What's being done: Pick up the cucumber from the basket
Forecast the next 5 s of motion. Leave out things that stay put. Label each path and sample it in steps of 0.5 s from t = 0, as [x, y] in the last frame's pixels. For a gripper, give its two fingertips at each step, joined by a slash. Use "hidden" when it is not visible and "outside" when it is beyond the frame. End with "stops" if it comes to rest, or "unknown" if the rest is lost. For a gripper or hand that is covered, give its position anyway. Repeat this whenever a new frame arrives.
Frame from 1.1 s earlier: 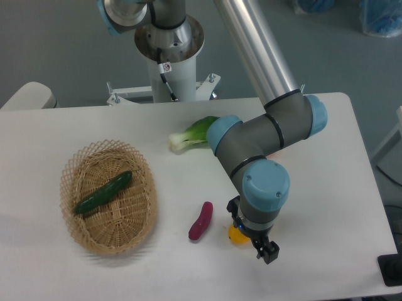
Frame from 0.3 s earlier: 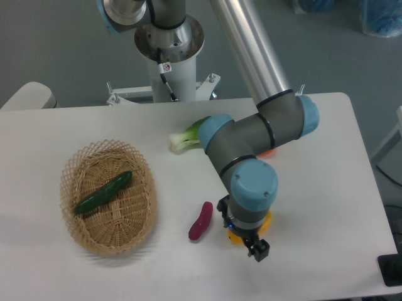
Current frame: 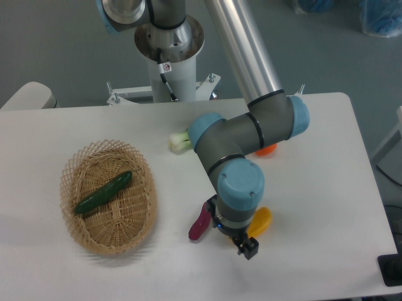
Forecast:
dark green cucumber: [103, 193] [103, 193] [103, 193] [103, 193] [103, 193] [103, 193] [108, 195] [122, 198] [163, 207] [194, 215] [219, 222]
gripper: [241, 252]/[218, 223] [213, 244]/[187, 218] [166, 215]/[142, 191] [122, 207]/[99, 184] [112, 205]/[90, 182] [105, 208]/[90, 195] [99, 206]/[94, 202] [114, 210]/[109, 207] [158, 220]/[152, 217] [199, 235]/[195, 232] [233, 243]/[228, 240]

